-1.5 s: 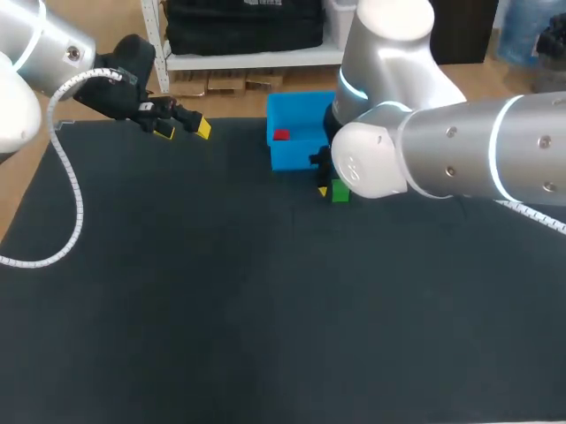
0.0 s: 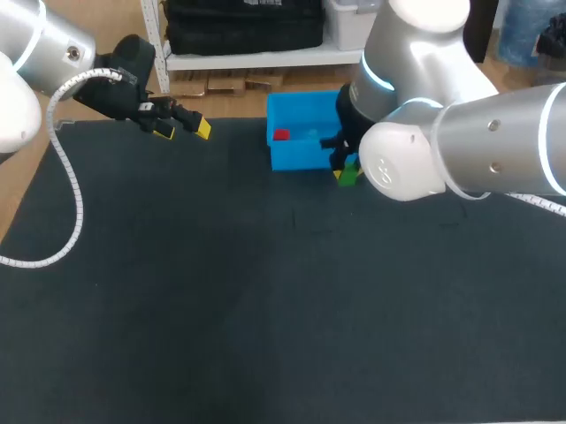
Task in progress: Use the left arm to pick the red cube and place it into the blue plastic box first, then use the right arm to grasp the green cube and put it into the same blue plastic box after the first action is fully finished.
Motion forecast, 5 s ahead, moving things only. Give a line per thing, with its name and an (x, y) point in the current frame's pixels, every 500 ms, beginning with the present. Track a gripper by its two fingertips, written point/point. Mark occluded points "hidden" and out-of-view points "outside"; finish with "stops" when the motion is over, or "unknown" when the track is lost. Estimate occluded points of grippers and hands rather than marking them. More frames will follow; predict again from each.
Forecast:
green cube: (348, 175) (348, 159) (348, 147) (349, 125) (351, 108) (347, 95) (345, 85) (344, 87) (343, 90) (341, 91) (339, 90)
robot's right gripper: (338, 175)/(353, 174) (338, 160)/(353, 158) (338, 146)/(354, 145) (340, 124)/(355, 123) (342, 108)/(357, 106) (337, 96)/(353, 93) (335, 86)/(350, 82) (335, 90)/(349, 85) (335, 91)/(349, 85) (333, 92)/(346, 85) (331, 91)/(344, 85)

